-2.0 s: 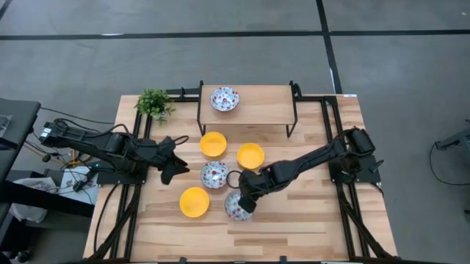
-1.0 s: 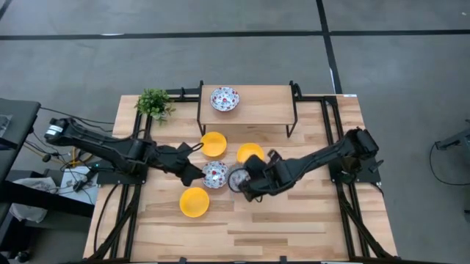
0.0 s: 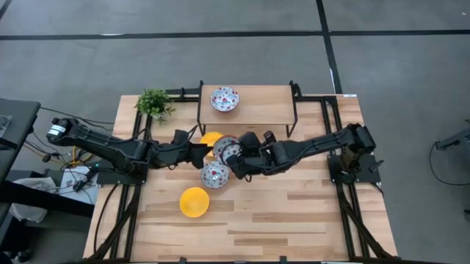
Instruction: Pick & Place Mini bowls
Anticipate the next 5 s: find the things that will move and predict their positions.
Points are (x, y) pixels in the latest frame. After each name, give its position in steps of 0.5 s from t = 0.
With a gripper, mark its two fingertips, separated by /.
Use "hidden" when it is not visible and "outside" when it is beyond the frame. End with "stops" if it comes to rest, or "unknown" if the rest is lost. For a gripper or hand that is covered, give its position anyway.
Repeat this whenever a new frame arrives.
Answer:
floral patterned bowl: (228, 150) (228, 144) (225, 144) (222, 144) (219, 144) (218, 144) (216, 145) (216, 147) (215, 151) (216, 155) (220, 131)
robot's left gripper: (209, 146)/(213, 148) (211, 147)/(214, 149) (210, 139)/(214, 141) (209, 139)/(213, 141) (209, 138)/(213, 140) (210, 139)/(211, 139) (211, 141)/(212, 141) (211, 141)/(211, 141) (210, 145)/(211, 145) (213, 146)/(213, 146) (214, 125)/(214, 125)
robot's right gripper: (241, 141)/(241, 141) (241, 137)/(241, 137) (235, 137)/(235, 137) (236, 138)/(236, 138) (232, 136)/(232, 136) (228, 136)/(228, 136) (225, 140)/(226, 139) (224, 143)/(228, 137) (242, 142)/(244, 137) (260, 129)/(263, 125) (271, 134)/(273, 129)

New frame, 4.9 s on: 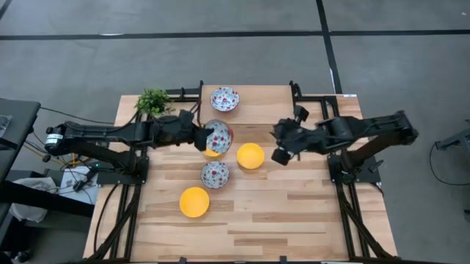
floral patterned bowl: (218, 136) (228, 108) (234, 86) (228, 79) (225, 83) (224, 87) (224, 91) (224, 92) stops
robot's left gripper: (213, 130)/(214, 130) (223, 103)/(223, 103) (227, 83)/(227, 83) (221, 80)/(221, 80) (217, 86)/(217, 86) (215, 90)/(215, 90) (214, 95)/(214, 95) (214, 95)/(214, 95) (213, 95)/(213, 95) (212, 98)/(212, 97) (211, 99)/(212, 99)
robot's right gripper: (270, 132)/(273, 127) (285, 137)/(286, 132) (296, 143)/(297, 138) (301, 145)/(301, 140) (303, 132)/(304, 128) (309, 138)/(310, 133) stops

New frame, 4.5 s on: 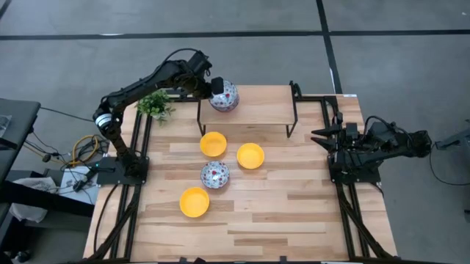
robot's left gripper: (212, 98)/(212, 97) (211, 99)/(212, 99) (212, 98)/(213, 98) (213, 98)/(214, 97) (213, 97)/(215, 96) (213, 96)/(217, 95) (212, 94)/(215, 93) (213, 95)/(216, 94) (220, 135)/(224, 136) (209, 156)/(213, 157) (197, 168)/(201, 169)

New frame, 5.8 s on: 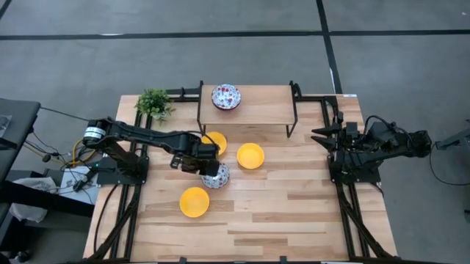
floral patterned bowl: (215, 175) (215, 175) (215, 175) (215, 175) (215, 175) (215, 175) (216, 175) (216, 171) (215, 166) (215, 157) (221, 128)
robot's left gripper: (196, 173)/(203, 174) (199, 175)/(206, 176) (199, 176)/(207, 177) (200, 176)/(207, 177) (201, 173)/(208, 174) (200, 175)/(207, 175) (203, 175)/(205, 175) (204, 176)/(205, 176) (206, 173)/(206, 173) (206, 163)/(206, 163) (214, 132)/(214, 132)

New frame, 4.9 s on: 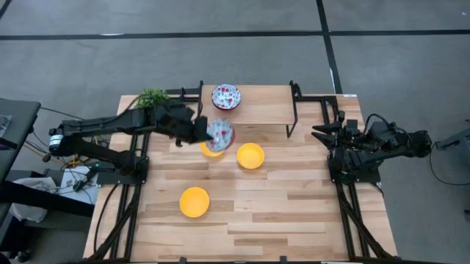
floral patterned bowl: (220, 135) (227, 101) (228, 79) (226, 79) (226, 79) (228, 78) (225, 84) (225, 88) (226, 90) stops
robot's left gripper: (212, 139)/(213, 139) (221, 105)/(221, 105) (221, 84)/(221, 84) (213, 83)/(213, 83) (220, 74)/(220, 74) (219, 84)/(219, 84) (214, 89)/(214, 89) (212, 93)/(212, 93) (214, 94)/(214, 94) stops

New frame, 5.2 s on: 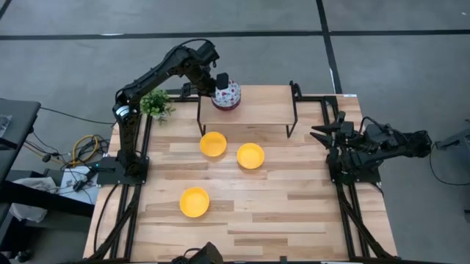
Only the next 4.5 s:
robot's left gripper: (214, 97)/(215, 97) (214, 97)/(215, 97) (214, 96)/(216, 96) (213, 96)/(216, 96) (214, 96)/(216, 95) (214, 95)/(217, 94) (215, 95)/(218, 94) (213, 93)/(219, 92) (213, 82)/(220, 81) (219, 88)/(226, 89)

